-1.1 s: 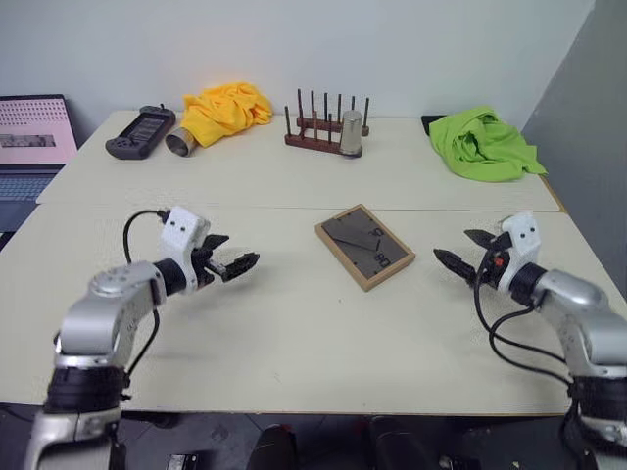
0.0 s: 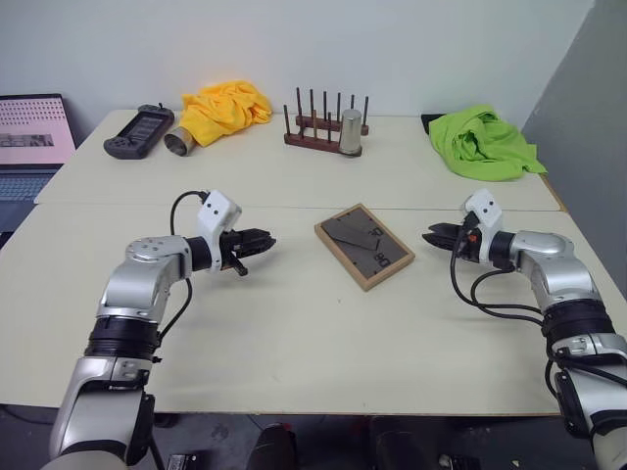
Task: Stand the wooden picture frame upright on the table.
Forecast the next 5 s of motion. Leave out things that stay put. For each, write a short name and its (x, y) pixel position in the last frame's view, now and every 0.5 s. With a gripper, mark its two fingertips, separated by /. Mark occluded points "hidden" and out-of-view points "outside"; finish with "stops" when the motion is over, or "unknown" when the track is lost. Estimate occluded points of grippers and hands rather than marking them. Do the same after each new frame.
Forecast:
wooden picture frame: (364, 246) (360, 248) (350, 253) (345, 263) (346, 281) (347, 289) (342, 289) (330, 290) (320, 280) (316, 265) (316, 258)
left gripper: (276, 240)/(270, 233) (313, 240)/(310, 236) (317, 247)/(314, 244) (311, 270)/(308, 267) (306, 300)/(303, 297) (299, 308)/(294, 307) (305, 300)/(298, 305) (316, 301)/(310, 306) (313, 295)/(307, 300) (305, 282)/(299, 286) (306, 277)/(300, 281)
right gripper: (421, 235)/(428, 227) (400, 249)/(403, 246) (383, 262)/(386, 259) (378, 266)/(381, 263) (383, 279)/(386, 276) (389, 282)/(392, 279) (378, 283)/(381, 280) (362, 286)/(365, 284) (363, 278)/(367, 273) (360, 266)/(368, 254) (310, 264)/(328, 236)

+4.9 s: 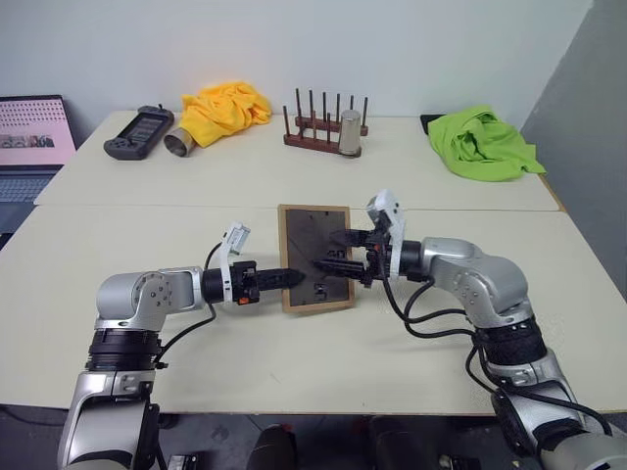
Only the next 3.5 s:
wooden picture frame: (316, 258) (316, 260) (321, 267) (328, 279) (327, 279) (329, 255) (334, 227) (336, 216)
left gripper: (306, 276)/(300, 280) (306, 280)/(300, 284) (308, 284)/(302, 288) (312, 294)/(306, 297) (313, 293)/(307, 297) (274, 252)/(267, 259) (278, 250)/(255, 237) (284, 254)/(254, 230)
right gripper: (312, 262)/(329, 235) (302, 268)/(323, 238) (368, 262)/(383, 225) (353, 229)/(355, 268) (343, 245)/(348, 265) (343, 240)/(347, 257) (340, 243)/(349, 243) (337, 245)/(350, 235)

